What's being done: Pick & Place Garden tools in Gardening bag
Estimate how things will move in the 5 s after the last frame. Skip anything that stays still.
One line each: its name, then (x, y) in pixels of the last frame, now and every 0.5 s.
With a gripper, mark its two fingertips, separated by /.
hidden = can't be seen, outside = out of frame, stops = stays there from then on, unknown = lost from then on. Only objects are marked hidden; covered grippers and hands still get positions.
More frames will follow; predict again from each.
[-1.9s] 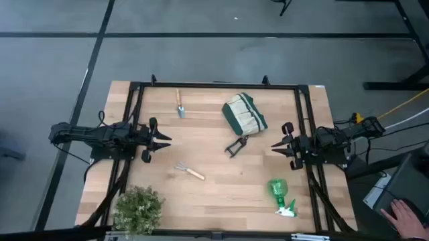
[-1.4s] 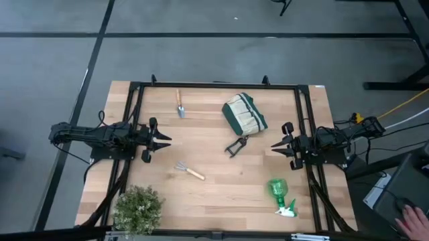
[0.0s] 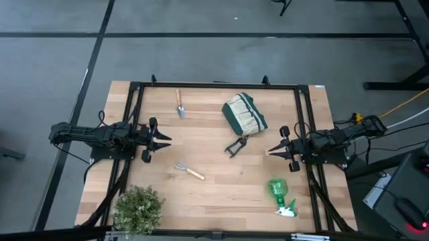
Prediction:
robot's right gripper: (269, 154)/(268, 151) (265, 155)/(264, 152) (260, 155)/(259, 152) (253, 165)/(252, 162) (248, 166)/(247, 163) (246, 161)/(245, 158) (245, 160)/(245, 157) (245, 132)/(247, 131) (255, 109)/(257, 108) (260, 108)/(262, 107) (256, 107)/(264, 104)

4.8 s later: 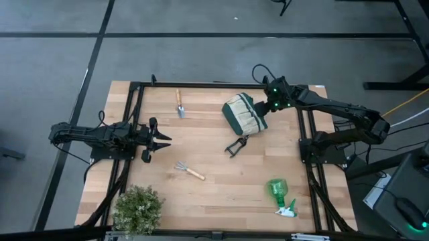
green and cream gardening bag: (245, 114) (245, 114) (245, 114) (240, 116) (235, 117) (230, 119) (226, 120) (228, 116) (241, 107) (248, 105) (239, 115)
robot's right gripper: (256, 109)/(261, 107) (254, 109)/(262, 107) (253, 110)/(259, 109) (250, 113)/(255, 113) (246, 115)/(248, 115) (240, 116)/(242, 115) (239, 119)/(239, 119) (239, 113)/(239, 113) (250, 98)/(250, 98) (252, 100)/(252, 100) (246, 107)/(246, 107)

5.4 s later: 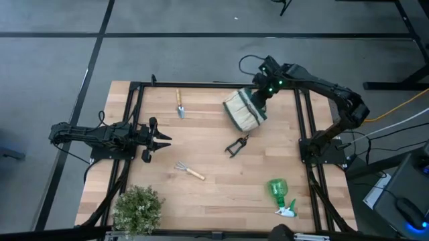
green and cream gardening bag: (245, 110) (261, 98) (251, 106) (248, 105) stops
robot's right gripper: (254, 100)/(254, 100) (255, 96)/(255, 96) (247, 114)/(247, 114) (245, 104)/(246, 102) (242, 107)/(245, 100) (239, 119)/(240, 111) (237, 136)/(236, 128) (240, 143)/(235, 136) (235, 146)/(231, 139) (234, 149)/(230, 142) (232, 150)/(229, 143)

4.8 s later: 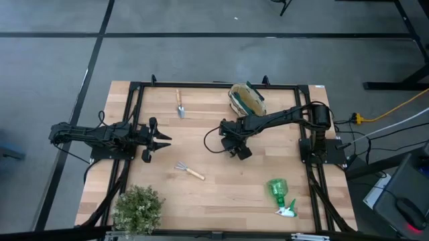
dark green pruning shears: (237, 146) (238, 146) (239, 145) (231, 140) (216, 131) (210, 122) (215, 112) (233, 99) (248, 84) (252, 74) (251, 70)
robot's right gripper: (234, 150)/(230, 143) (230, 148)/(229, 144) (231, 145)/(231, 144) (227, 135)/(227, 134) (208, 127)/(208, 126) (196, 122)/(195, 120) (204, 107)/(203, 105) (225, 95)/(225, 93) (243, 78)/(243, 76) (247, 67)/(247, 65) (245, 63)/(245, 62)

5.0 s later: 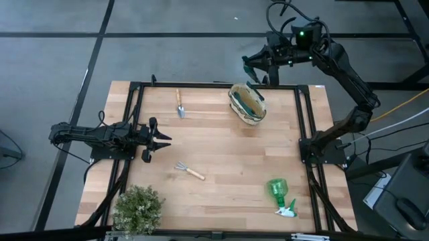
dark green pruning shears: (251, 70) (246, 78) (245, 84) (245, 90) (245, 94) (245, 95) (245, 98) stops
robot's right gripper: (245, 63)/(245, 62) (241, 71)/(241, 69) (238, 87)/(238, 85) (242, 86)/(243, 85) (243, 85)/(244, 84) (244, 86)/(245, 85) (245, 87)/(246, 86) (245, 88)/(247, 87) (249, 91)/(251, 89) (249, 92)/(254, 89) (249, 92)/(255, 88)

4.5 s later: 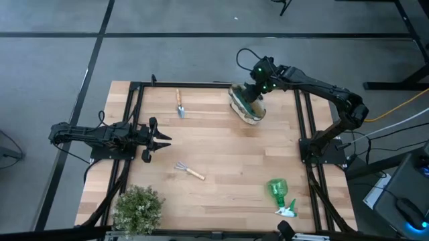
robot's right gripper: (249, 92)/(254, 89) (249, 92)/(255, 88) (250, 101)/(255, 96) (250, 120)/(253, 114) (255, 140)/(258, 134) (260, 167)/(266, 162) (269, 199)/(274, 194) (279, 219)/(284, 212) (275, 219)/(280, 212) (279, 207)/(286, 202) (276, 204)/(283, 200)

